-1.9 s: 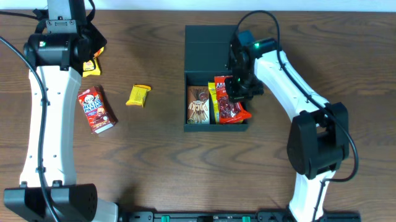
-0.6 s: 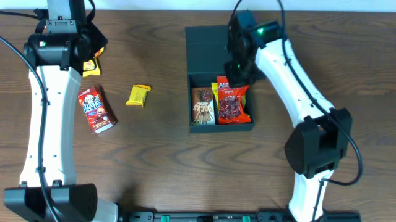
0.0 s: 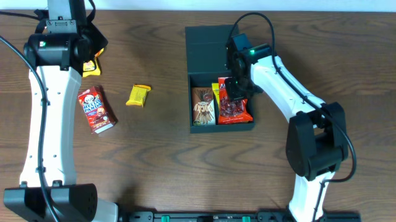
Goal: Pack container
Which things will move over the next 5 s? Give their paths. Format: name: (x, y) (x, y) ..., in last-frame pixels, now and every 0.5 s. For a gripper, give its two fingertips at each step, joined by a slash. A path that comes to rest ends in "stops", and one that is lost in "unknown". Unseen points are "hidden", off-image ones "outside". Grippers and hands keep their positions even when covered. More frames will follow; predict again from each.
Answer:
red Hello Panda box: (97, 110) (97, 110) (97, 110) (97, 110) (97, 110) (97, 110) (98, 110) (99, 109) (106, 95) (130, 81) (200, 82)
robot's left gripper: (80, 47)/(94, 37) (80, 49)/(94, 38) (80, 48)/(94, 38) (90, 73)/(108, 65) (78, 110)/(98, 96) (82, 116)/(102, 96) (86, 118)/(106, 99) (92, 116)/(108, 102) (91, 104)/(105, 94) (122, 78)/(139, 72) (193, 81)/(213, 81)
robot's right gripper: (240, 97)/(240, 97) (242, 92)/(242, 92) (248, 80)/(248, 80) (250, 84)/(250, 84) (251, 65)/(277, 58) (249, 63)/(278, 55) (249, 63)/(278, 55) (249, 63)/(278, 55) (249, 61)/(277, 53) (276, 42)/(307, 38) (304, 36)/(337, 36)

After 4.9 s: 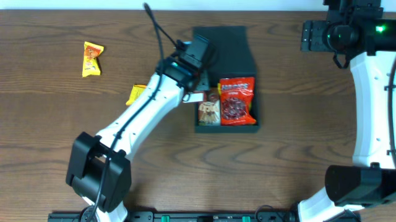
dark box with open lid: (226, 80) (231, 81) (231, 81) (231, 81) (231, 81) (223, 81) (207, 81) stops
red Hacks candy bag: (237, 101) (243, 103) (243, 103) (243, 103) (243, 103) (235, 103) (218, 103) stops
red Hello Panda box: (196, 81) (215, 87) (217, 105) (215, 105) (215, 105) (207, 105) (190, 104) stops
long yellow and orange snack packet: (92, 59) (92, 59) (92, 59) (92, 59) (92, 59) hidden hidden (92, 59) (93, 60) (93, 61) (95, 38)
robot's left gripper: (184, 79)/(204, 79) (203, 90)/(221, 90) (207, 102)/(228, 104) (196, 83)/(223, 84) (126, 64)/(153, 56) (107, 65)/(134, 55) (100, 64)/(128, 55) (73, 62)/(100, 52) (79, 61)/(103, 52) (88, 64)/(90, 63) (84, 42)/(86, 42)
robot's right gripper: (304, 36)/(337, 36) (302, 36)/(335, 36) (302, 37)/(334, 37) (307, 53)/(312, 54) (277, 96)/(277, 96) (253, 105)/(253, 105) (237, 104)/(237, 104) (258, 72)/(258, 72) (260, 71)/(260, 71) (260, 69)/(260, 69) (282, 43)/(283, 43)

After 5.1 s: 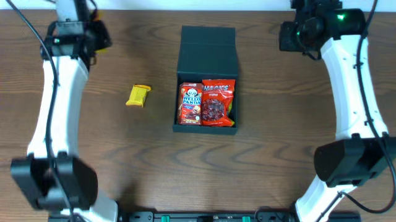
long yellow and orange snack packet: (95, 33) (175, 69) (208, 93) (209, 99) (215, 99) (224, 101) (230, 102) (229, 98) (230, 99) (231, 102) (231, 103)
robot's left gripper: (95, 34)/(97, 33) (194, 73)/(195, 73) (211, 102)/(212, 101) (207, 102)/(208, 102) (213, 100)/(214, 100) (228, 103)/(228, 103) (232, 105)/(232, 105) (223, 94)/(224, 94) (233, 99)/(233, 98) (232, 106)/(232, 105) (224, 104)/(230, 99)
robot's right gripper: (285, 41)/(288, 41) (291, 39)/(315, 42) (297, 43)/(320, 46) (297, 43)/(320, 46) (297, 43)/(320, 46) (297, 43)/(320, 46) (297, 43)/(320, 46) (297, 46)/(320, 48) (297, 47)/(319, 50) stops

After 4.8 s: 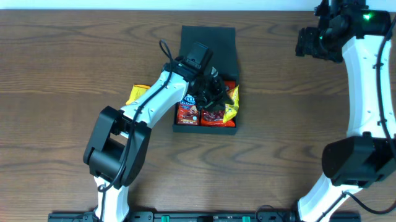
robot's left gripper: (228, 106)/(234, 102) (219, 100)/(228, 94) (208, 76)/(220, 70) (155, 47)/(169, 38) (149, 49)/(165, 40) (149, 49)/(165, 41) stops
robot's right gripper: (297, 49)/(319, 52) (297, 50)/(319, 53) (301, 55)/(301, 55) (246, 83)/(246, 83) (231, 109)/(231, 109) (230, 110)/(230, 110) (231, 104)/(231, 104) (235, 92)/(235, 92) (243, 111)/(243, 111) (241, 112)/(241, 112) (238, 116)/(238, 116)

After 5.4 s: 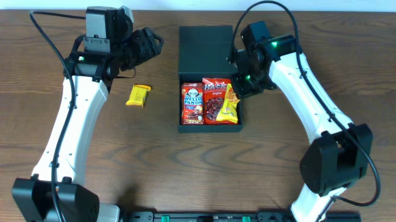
robot's left gripper: (146, 48)/(162, 40) (145, 48)/(162, 40) (144, 48)/(161, 39) (144, 48)/(161, 39) (141, 49)/(159, 41) (141, 50)/(158, 42) (141, 50)/(158, 42) (125, 68)/(147, 64) (131, 88)/(151, 91) (125, 85)/(150, 93) (128, 88)/(150, 95)
robot's right gripper: (238, 93)/(238, 93) (232, 105)/(232, 105) (232, 101)/(232, 101) (233, 81)/(233, 81) (223, 81)/(223, 81) (226, 88)/(226, 88) (224, 91)/(224, 91) (230, 67)/(243, 61) (241, 59)/(269, 44) stops

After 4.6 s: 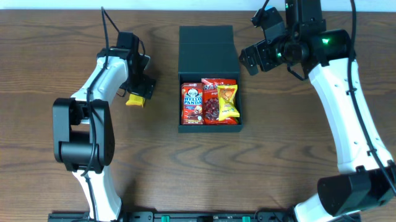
small yellow snack packet: (138, 96) (138, 96) (138, 96) (141, 92) (147, 83) (162, 76) (205, 82) (214, 87) (214, 91) (213, 89) (212, 87)
robot's left gripper: (124, 85)/(149, 93) (129, 89)/(150, 96) (131, 90)/(151, 96) (135, 96)/(149, 100) (135, 100)/(147, 103) (164, 74)/(175, 78) (206, 85)/(219, 87) (207, 87)/(220, 87) (203, 93)/(223, 93) (189, 82)/(208, 80) (149, 44)/(150, 43)
robot's right gripper: (241, 59)/(269, 44) (241, 58)/(269, 43) (241, 58)/(269, 43) (241, 58)/(269, 44) (242, 58)/(271, 43) (278, 49)/(311, 44) (307, 50)/(342, 51) (306, 50)/(340, 52) (305, 51)/(339, 53) (300, 50)/(332, 51) (276, 49)/(276, 49)

